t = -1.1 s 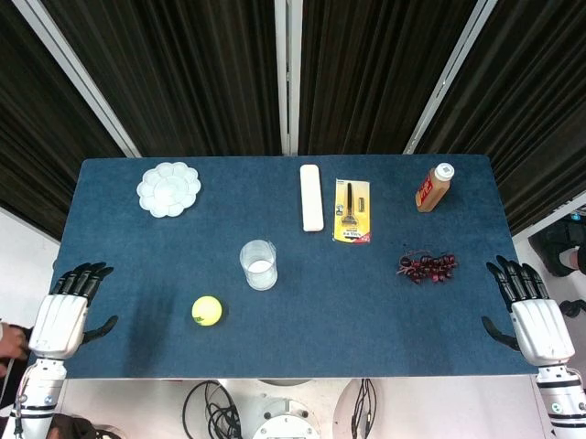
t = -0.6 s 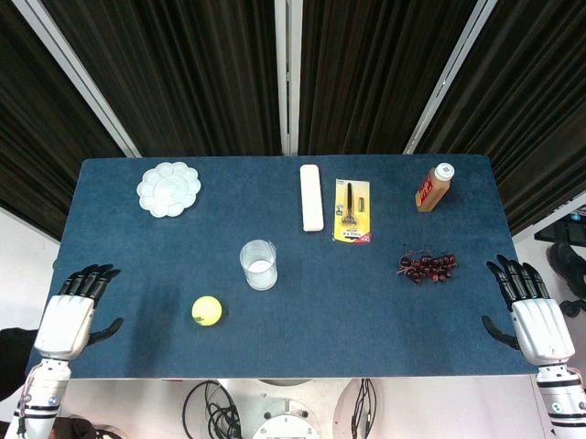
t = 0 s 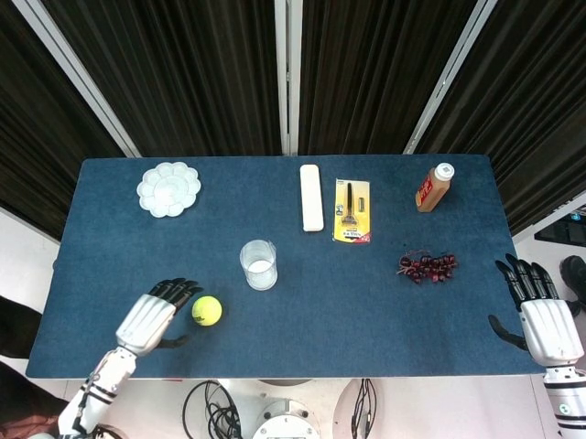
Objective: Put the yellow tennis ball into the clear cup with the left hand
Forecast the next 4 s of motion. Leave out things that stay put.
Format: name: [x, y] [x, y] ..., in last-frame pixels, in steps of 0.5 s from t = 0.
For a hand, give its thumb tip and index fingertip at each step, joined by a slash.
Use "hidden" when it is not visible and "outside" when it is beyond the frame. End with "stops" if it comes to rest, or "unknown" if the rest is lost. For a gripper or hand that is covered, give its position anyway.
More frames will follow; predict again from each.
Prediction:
yellow tennis ball: [207, 311] [207, 311] [209, 312] [215, 294] [223, 263] [249, 253] [259, 256] [261, 271] [261, 271]
left robot hand: [187, 338]/[202, 289] [209, 338]/[229, 293] [214, 332]/[228, 299] [222, 310]/[230, 284] [232, 278]/[238, 251] [259, 268]/[264, 242] [268, 267]/[274, 238] [240, 271]/[251, 225] [156, 281]/[160, 241]
right robot hand: [490, 316]/[496, 262] [496, 316]/[504, 261] [497, 316]/[506, 261] [498, 316]/[506, 260] [500, 315]/[509, 260] [503, 314]/[514, 259] [504, 313]/[515, 258] [503, 313]/[512, 258] [498, 315]/[506, 260]

